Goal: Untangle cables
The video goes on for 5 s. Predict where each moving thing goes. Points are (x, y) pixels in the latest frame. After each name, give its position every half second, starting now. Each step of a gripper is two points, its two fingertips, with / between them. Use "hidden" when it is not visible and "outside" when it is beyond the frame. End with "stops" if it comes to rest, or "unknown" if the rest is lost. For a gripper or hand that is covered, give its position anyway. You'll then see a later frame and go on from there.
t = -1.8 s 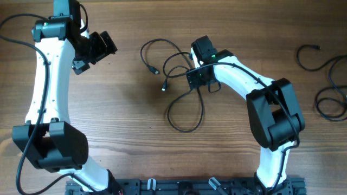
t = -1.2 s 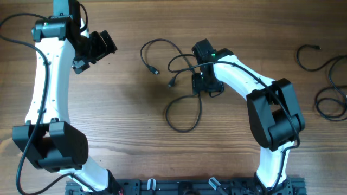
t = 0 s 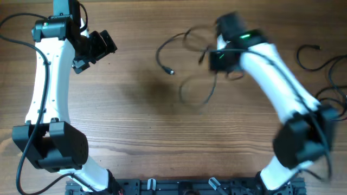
black USB cable: (197, 63) (334, 44) (323, 55) (315, 63) (315, 63) (315, 63) (315, 63) (315, 63) (315, 63) hidden (315, 63)
robot's left gripper: (90, 64)/(114, 50) (90, 64)/(114, 50) (90, 64)/(114, 50) (91, 65)/(115, 50) (61, 90)/(95, 76) (89, 80)/(118, 70) (91, 81)/(120, 71) (83, 98)/(115, 94) (86, 106)/(116, 103) stops
robot's right gripper: (217, 66)/(218, 66) outside (339, 44)/outside (279, 38)/(306, 49) (276, 46)/(305, 54) (252, 55)/(282, 55) (257, 56)/(289, 55) (258, 49)/(291, 48) (270, 21)/(288, 46) (246, 29)/(279, 27) (235, 98)/(264, 87)

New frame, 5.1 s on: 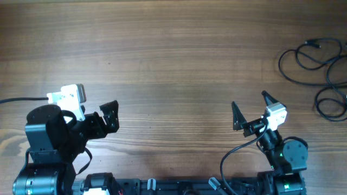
robot's left gripper: (85, 107)/(116, 103) (85, 107)/(116, 103) (85, 107)/(116, 103) (77, 106)/(108, 104) (96, 107)/(122, 107) (91, 104)/(117, 103) stops

